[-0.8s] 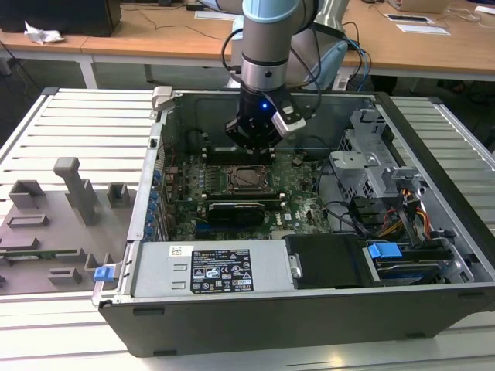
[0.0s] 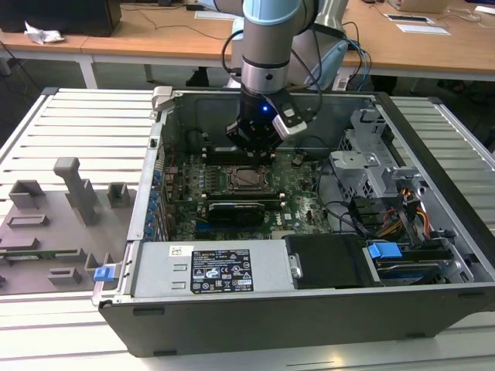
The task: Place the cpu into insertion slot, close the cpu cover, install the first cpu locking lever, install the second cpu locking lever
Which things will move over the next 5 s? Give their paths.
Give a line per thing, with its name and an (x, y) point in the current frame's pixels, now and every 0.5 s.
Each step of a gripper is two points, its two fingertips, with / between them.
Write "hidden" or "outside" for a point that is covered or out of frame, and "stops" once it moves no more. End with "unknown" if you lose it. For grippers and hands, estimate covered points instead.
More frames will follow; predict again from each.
gripper: (256, 165)/(256, 165) (256, 167)/(256, 167) (257, 161)/(257, 161) (257, 166)/(257, 166) (258, 171)/(257, 171) (258, 175)/(258, 175) (259, 183)/(259, 183) (257, 184)/(257, 184) (245, 186)/(244, 186) (244, 188)/(244, 188) (238, 188)/(237, 188)

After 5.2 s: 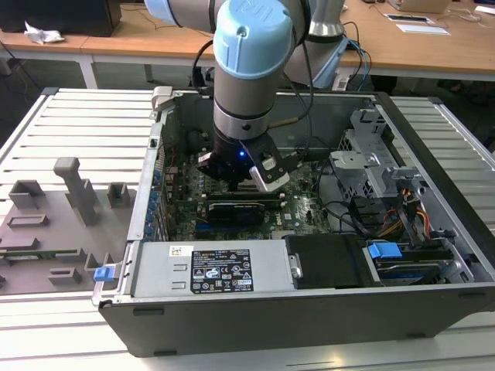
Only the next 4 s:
gripper: (234, 189)/(234, 189) (231, 190)/(230, 190) (230, 192)/(230, 192) (230, 194)/(229, 194) (228, 193)/(228, 193) (227, 193)/(227, 193) (224, 192)/(224, 192) stops

